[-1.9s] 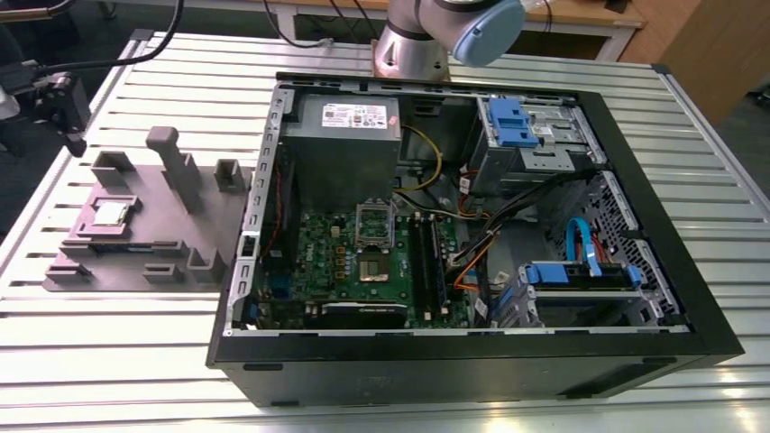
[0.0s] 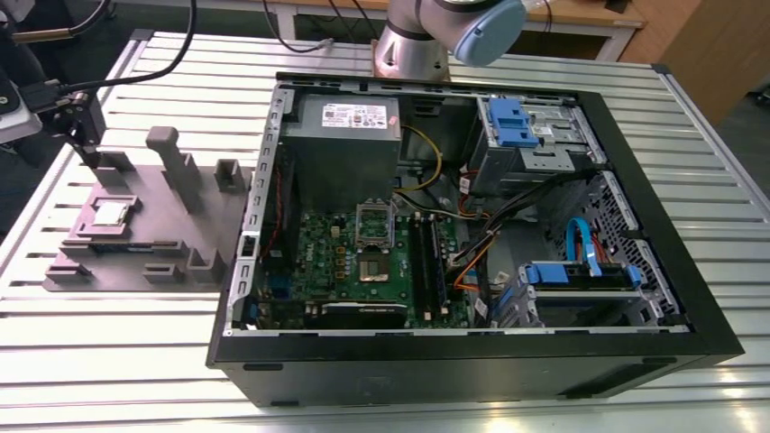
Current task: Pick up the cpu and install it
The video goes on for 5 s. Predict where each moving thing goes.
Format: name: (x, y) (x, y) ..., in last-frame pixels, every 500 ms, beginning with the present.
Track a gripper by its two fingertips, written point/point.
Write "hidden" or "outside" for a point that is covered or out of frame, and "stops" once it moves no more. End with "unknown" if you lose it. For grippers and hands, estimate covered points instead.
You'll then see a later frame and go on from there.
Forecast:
gripper: (101, 171)/(52, 172) (101, 171)/(52, 172) (104, 174)/(56, 175) (107, 181)/(59, 182) (114, 186)/(66, 188) (117, 190)/(70, 191) (117, 190)/(70, 192) (117, 190)/(70, 192) (118, 192)/(71, 193) (122, 197)/(75, 199) (126, 201)/(80, 203)

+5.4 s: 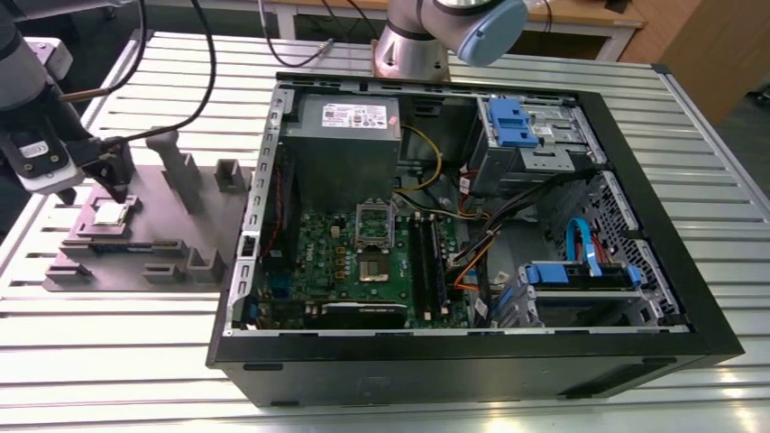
gripper: (128, 205)/(83, 207) (131, 209)/(86, 212) (134, 213)/(90, 216) (136, 215)/(92, 218) stops

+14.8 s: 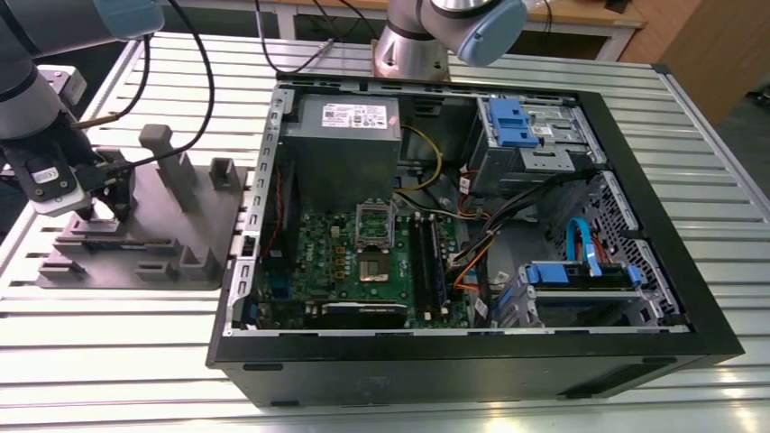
silver CPU chip: (102, 209) (102, 208) (100, 207) (97, 204) (93, 197) (90, 195) (89, 193) stops
gripper: (129, 221)/(100, 221) (129, 221)/(100, 221) (127, 219)/(98, 219) (125, 215)/(95, 216) (120, 209)/(90, 210) (117, 206)/(86, 206) (117, 205)/(86, 206) stops

